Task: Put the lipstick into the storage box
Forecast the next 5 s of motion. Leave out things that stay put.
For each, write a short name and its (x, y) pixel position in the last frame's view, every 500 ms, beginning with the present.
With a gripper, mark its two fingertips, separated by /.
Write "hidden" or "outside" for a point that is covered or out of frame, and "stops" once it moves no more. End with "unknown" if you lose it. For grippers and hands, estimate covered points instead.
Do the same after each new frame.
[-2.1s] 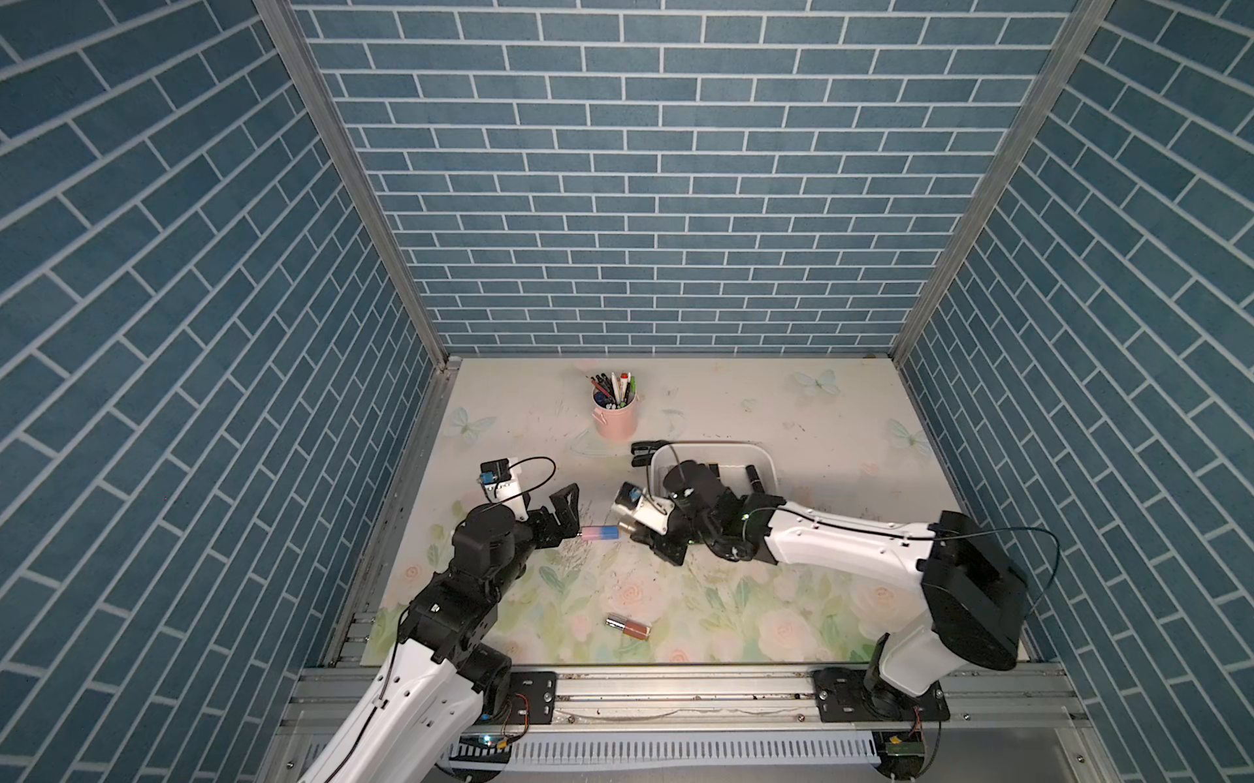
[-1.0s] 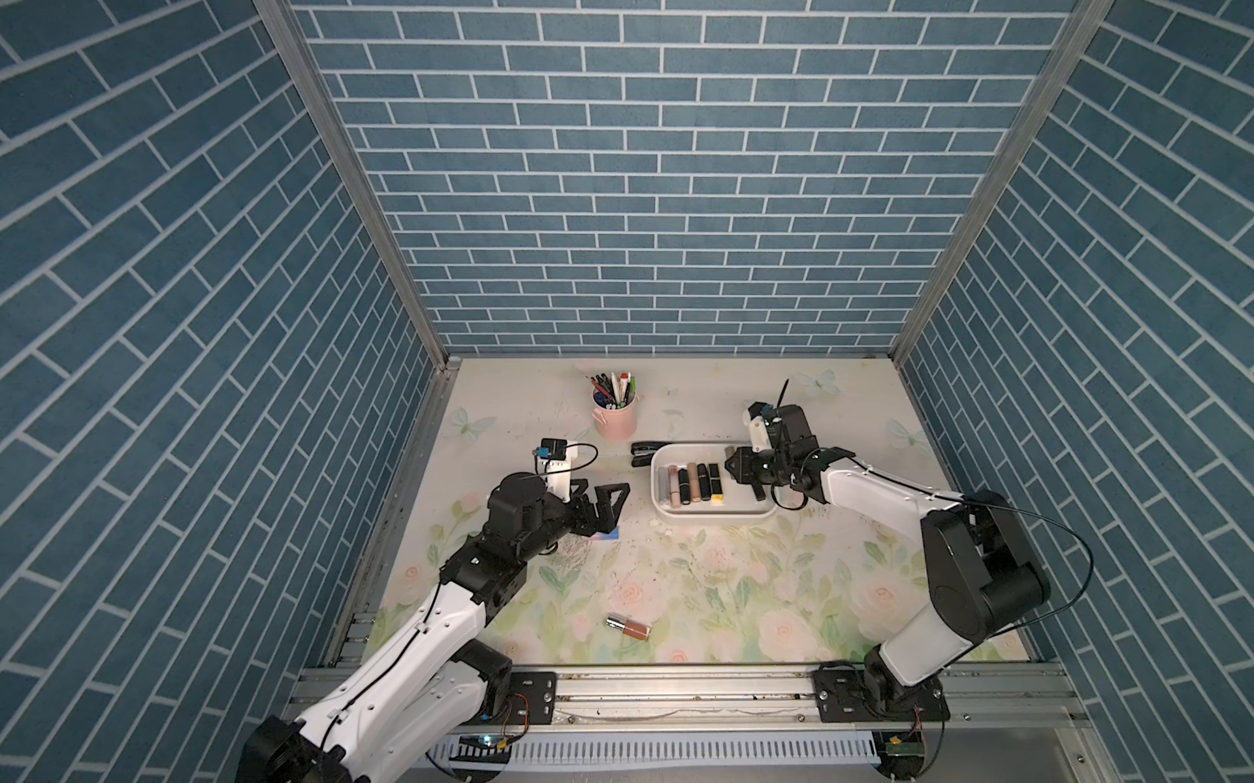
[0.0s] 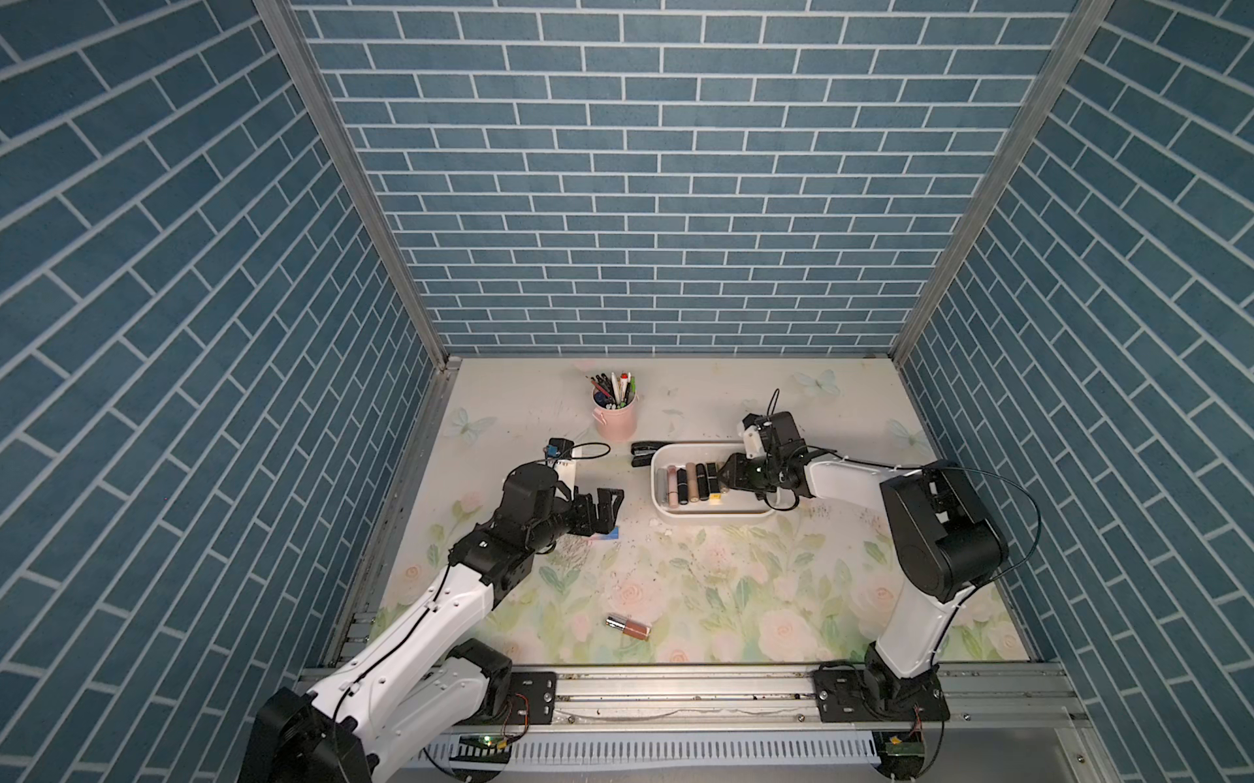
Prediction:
red lip gloss with silver cap: (627, 626) (627, 626) (627, 626) (627, 626) (627, 626) (627, 626) hidden hidden hidden (698, 460) (733, 465)
robot's left gripper: (578, 490)/(623, 494) (578, 489)/(622, 494) (577, 489)/(621, 494) (563, 491)/(608, 489) (534, 504)/(579, 491) (520, 506)/(566, 490) (520, 507)/(566, 491) (520, 507)/(566, 491) (519, 504)/(566, 490) (556, 491)/(602, 489) (604, 487)/(644, 496)
robot's right gripper: (718, 475)/(730, 477) (718, 472)/(732, 475) (716, 447)/(732, 448) (654, 524)/(671, 509) (626, 605)/(640, 579) (618, 633)/(630, 603) (624, 628)/(634, 603) (625, 619)/(631, 606) (634, 556)/(642, 546) (693, 461)/(703, 457) (731, 457)/(740, 458)

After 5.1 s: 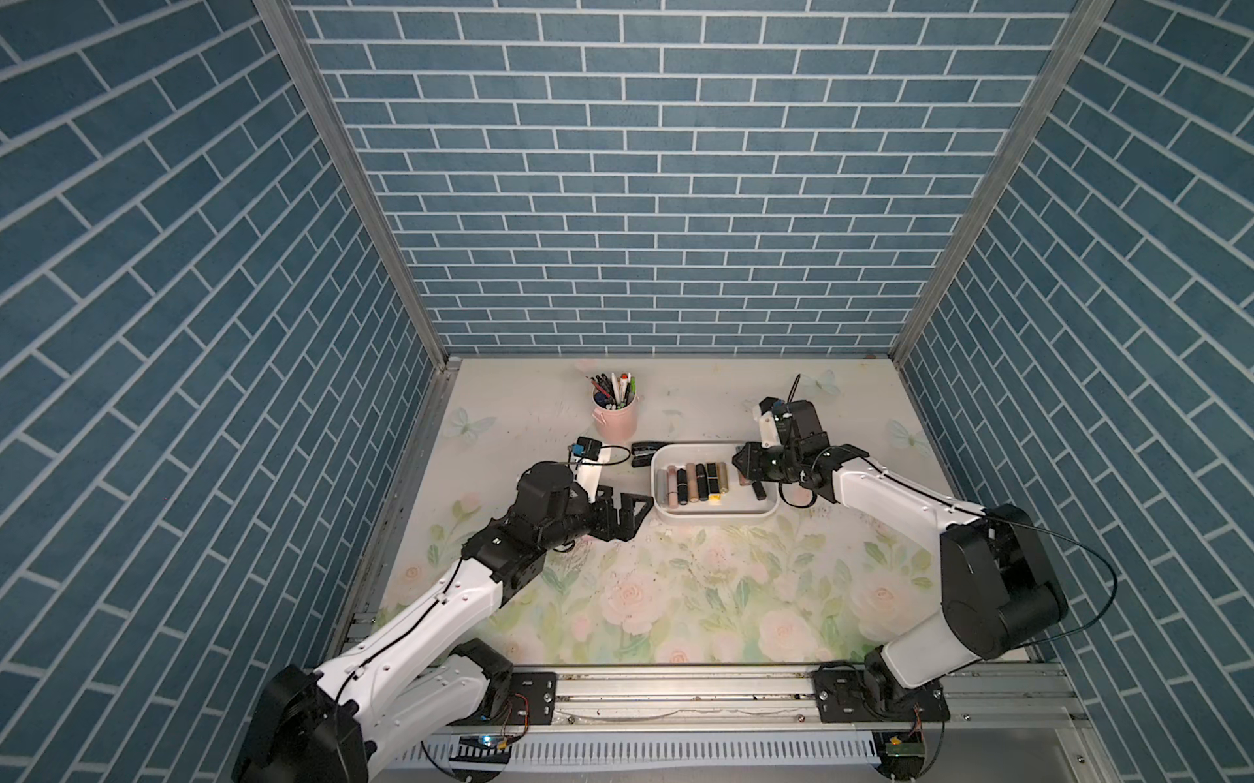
pink and blue lipstick: hidden hidden hidden hidden hidden (600, 532) (600, 532) hidden hidden (600, 532) (612, 510)
robot's left gripper: (613, 490)/(653, 502) (629, 497)/(668, 511) (626, 494)/(666, 509) (623, 492)/(663, 507) (605, 483)/(649, 494) (540, 492)/(588, 479) (522, 508)/(570, 490) stops
robot's right gripper: (735, 460)/(745, 461) (730, 470)/(740, 472) (725, 466)/(735, 467) (722, 463)/(735, 466) (718, 441)/(734, 441) (625, 476)/(641, 460) (585, 519)/(600, 494) (588, 532)/(602, 505) (589, 544)/(602, 518) (593, 541)/(603, 520) (596, 532)/(601, 523)

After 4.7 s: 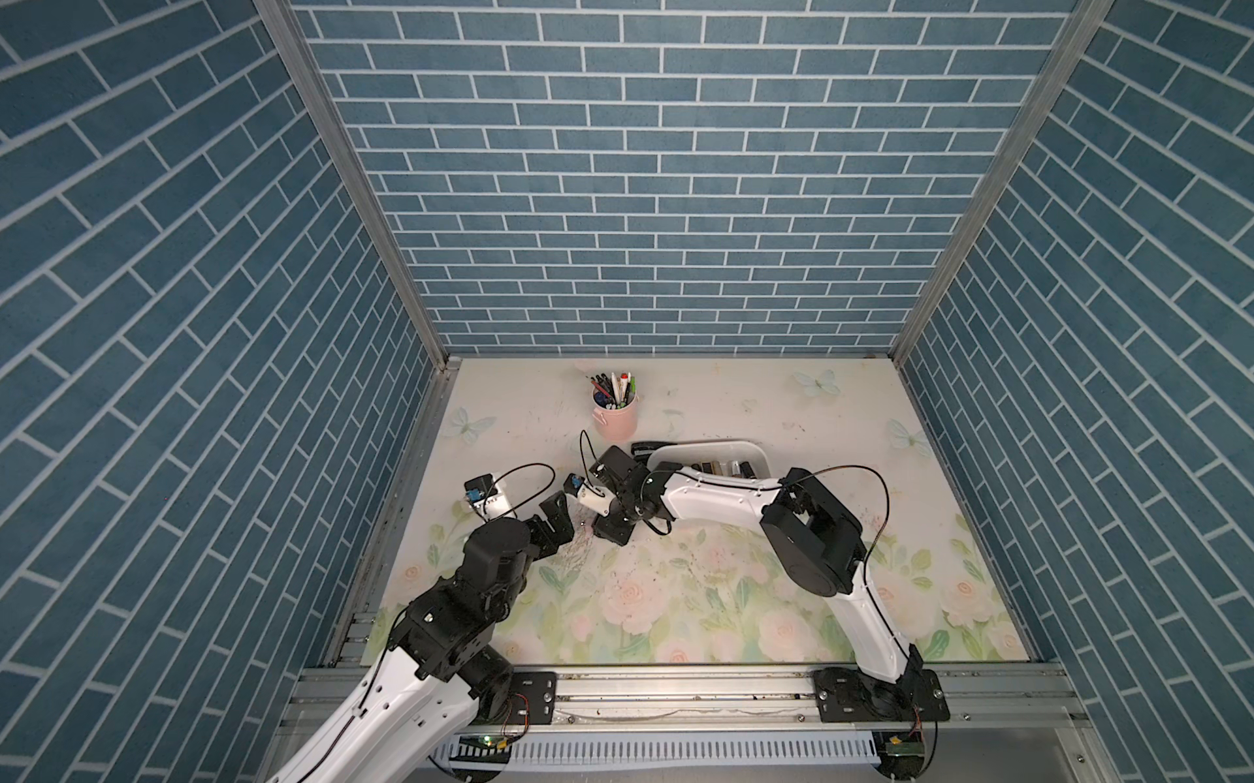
pink and blue lipstick: (600, 532) (620, 496) (640, 459) (699, 439) (731, 455) (731, 469) (727, 477) stops
robot's left gripper: (515, 513)/(563, 495) (515, 513)/(563, 495) (516, 503)/(565, 491) (549, 492)/(597, 488) (567, 494)/(614, 491) (585, 505)/(630, 505) (586, 505)/(631, 504) (586, 504)/(630, 504) (575, 499)/(621, 498) (540, 483)/(591, 475) (495, 472)/(552, 459)
robot's right gripper: (595, 536)/(603, 520) (599, 532)/(604, 523) (627, 460)/(633, 455) (691, 439)/(699, 437) (729, 456)/(738, 456) (725, 473)/(734, 473) (720, 474)/(733, 474) (718, 472)/(737, 472) (722, 439)/(746, 438) (746, 437)/(775, 430) (825, 435)/(877, 439)

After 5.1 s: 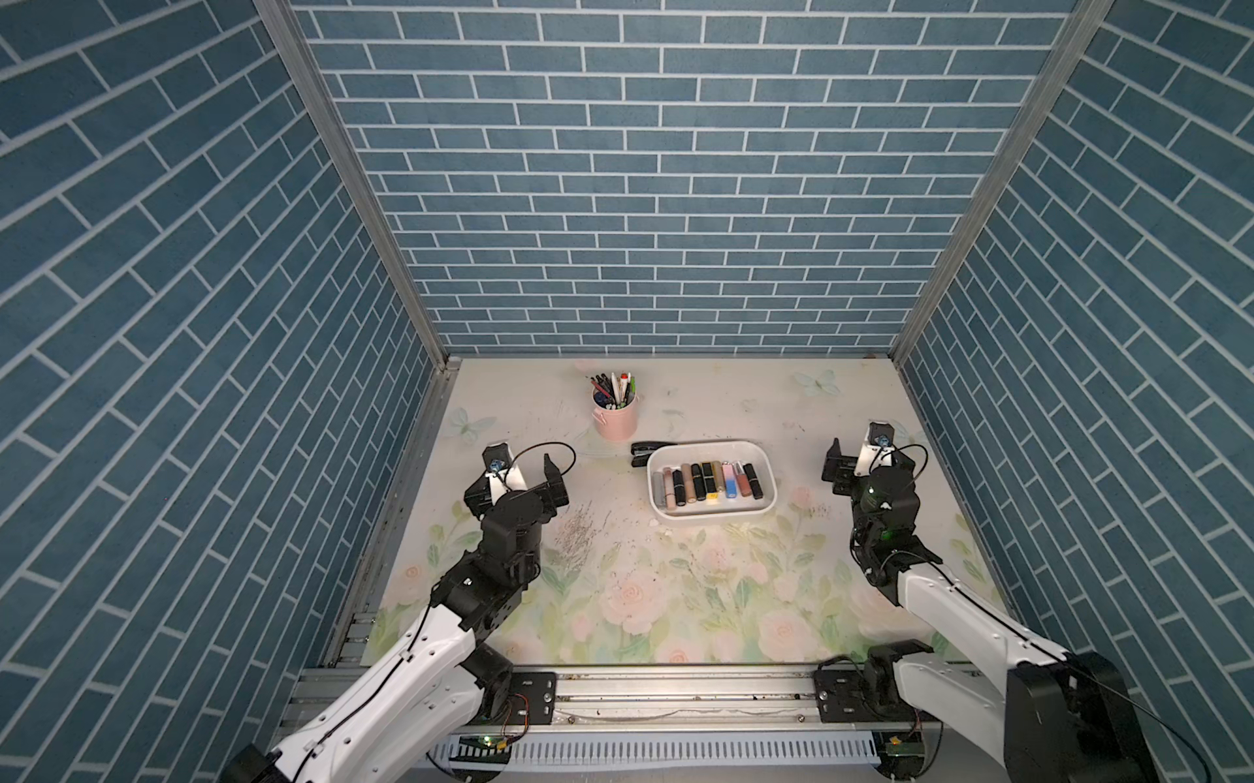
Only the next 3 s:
robot's left gripper: (490, 471)/(546, 457) (458, 469)/(511, 453) (482, 462)/(531, 456) stops
robot's right gripper: (837, 442)/(888, 447) (835, 468)/(883, 474) (833, 456)/(882, 461) stops

